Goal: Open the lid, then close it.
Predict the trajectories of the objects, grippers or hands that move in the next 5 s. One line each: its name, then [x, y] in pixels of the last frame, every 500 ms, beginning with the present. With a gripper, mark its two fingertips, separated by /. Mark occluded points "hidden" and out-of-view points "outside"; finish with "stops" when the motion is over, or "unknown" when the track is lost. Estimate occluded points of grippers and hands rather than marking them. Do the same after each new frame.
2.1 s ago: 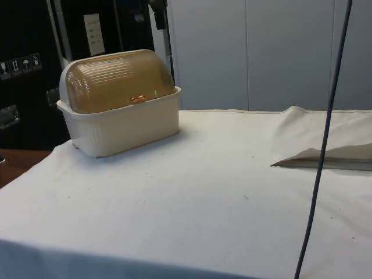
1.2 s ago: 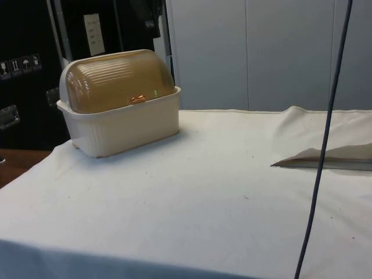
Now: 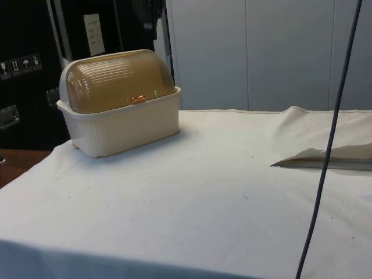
black robot gripper: [150, 40]/[155, 40] [145, 49]/[150, 49] [140, 59]/[145, 59] [138, 71]/[142, 71] [136, 82]/[140, 83] [137, 98]/[141, 99] [136, 106]/[140, 107] [136, 108]/[140, 109] [138, 110]/[142, 110] [140, 111]/[143, 112] [141, 112]/[145, 113]

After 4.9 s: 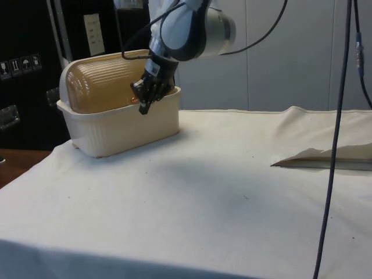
translucent roll-top lid: [120, 81] [120, 81] [120, 81] [120, 81] [120, 81] [118, 79] [116, 74] [114, 70] stops
black robot gripper: [141, 113]/[145, 113] [142, 110]/[146, 111] [142, 108]/[145, 109] [141, 107]/[144, 107] [140, 105]/[143, 106] [137, 98]/[140, 98] [132, 86]/[135, 86] [127, 74]/[130, 75] [122, 64]/[126, 65] [117, 54]/[121, 55] [113, 48]/[117, 49]

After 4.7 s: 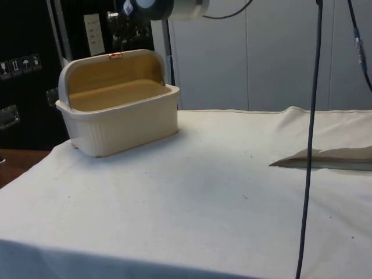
black robot gripper: [115, 50]/[119, 51] [111, 47]/[115, 48] [108, 44]/[112, 45] [109, 47]/[113, 48] [113, 48]/[117, 48] [109, 49]/[113, 49] [108, 53]/[112, 54] [109, 57]/[112, 57] [109, 57]/[113, 57] [108, 58]/[112, 58] [107, 63]/[111, 63]

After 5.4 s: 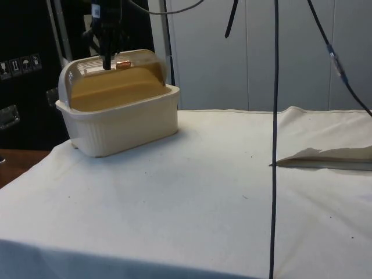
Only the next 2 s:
translucent roll-top lid: [114, 69] [116, 71] [119, 81] stops
black robot gripper: [105, 69]/[109, 69] [105, 83]/[109, 83] [107, 95]/[111, 95] [115, 91]/[120, 91] [128, 88]/[132, 88]

